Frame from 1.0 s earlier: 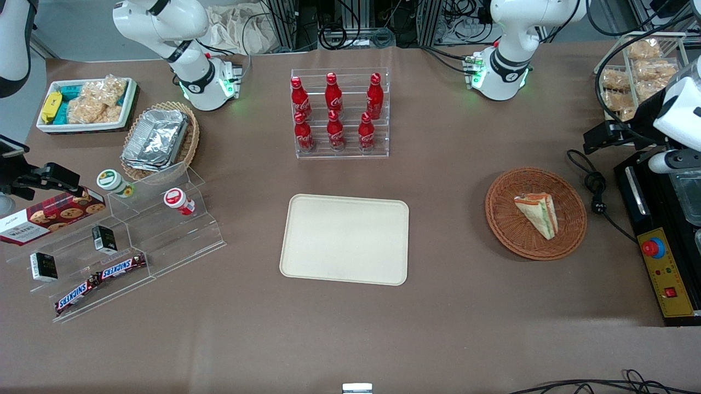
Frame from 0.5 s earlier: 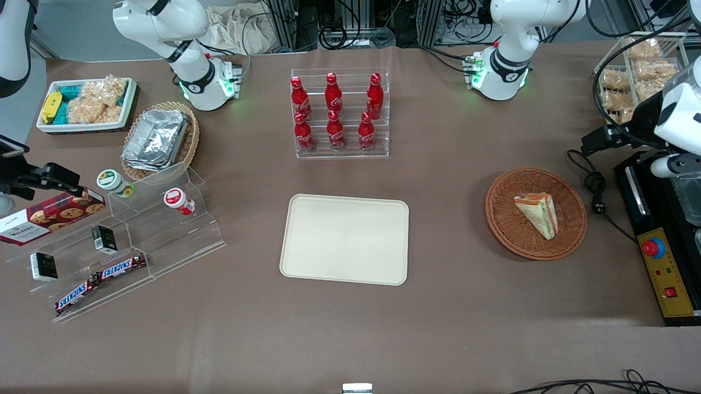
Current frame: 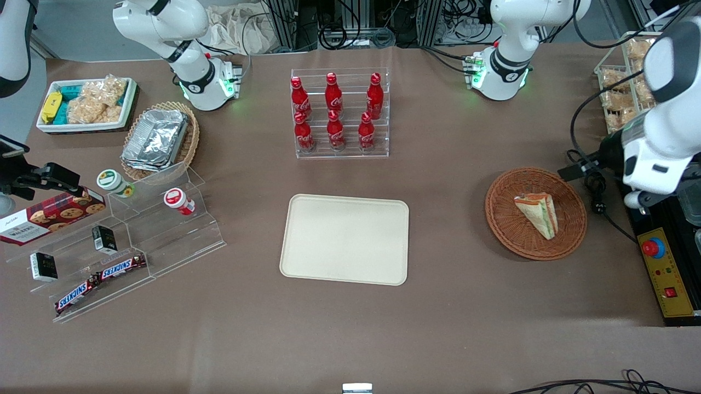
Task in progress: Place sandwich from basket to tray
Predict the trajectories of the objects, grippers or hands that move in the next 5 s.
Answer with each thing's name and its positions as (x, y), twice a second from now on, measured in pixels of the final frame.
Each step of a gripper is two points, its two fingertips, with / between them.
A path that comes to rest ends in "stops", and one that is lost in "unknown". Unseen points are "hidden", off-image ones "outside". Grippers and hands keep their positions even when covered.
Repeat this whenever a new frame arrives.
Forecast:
wrapped triangular sandwich: (538, 213) (538, 213) (538, 213) (538, 213) (512, 213) (470, 212) (433, 214) (417, 224) (400, 235) (394, 239) (394, 239)
gripper: (565, 181)/(598, 164) (540, 205)/(562, 186) (537, 217)/(555, 198) (533, 219)/(546, 204) (548, 209)/(555, 202) (507, 196)/(513, 192) (418, 203)/(424, 202) (390, 222)/(398, 223) (386, 235)/(405, 236) (404, 249)/(435, 241) (448, 236)/(482, 225)

